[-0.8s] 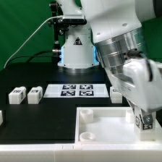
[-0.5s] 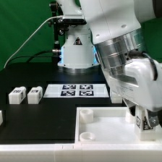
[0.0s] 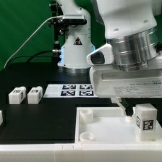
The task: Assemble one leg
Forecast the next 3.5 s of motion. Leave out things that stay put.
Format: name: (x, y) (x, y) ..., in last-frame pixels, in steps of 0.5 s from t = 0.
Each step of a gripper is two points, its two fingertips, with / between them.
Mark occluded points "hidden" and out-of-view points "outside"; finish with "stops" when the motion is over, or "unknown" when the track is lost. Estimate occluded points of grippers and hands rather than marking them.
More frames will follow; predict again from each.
gripper: (132, 115)/outside (133, 120)/outside (138, 119)/(156, 114) (138, 117)/(154, 116) (143, 116)/(152, 119) (147, 115)/(150, 120) (144, 114)/(150, 121) (137, 113)/outside

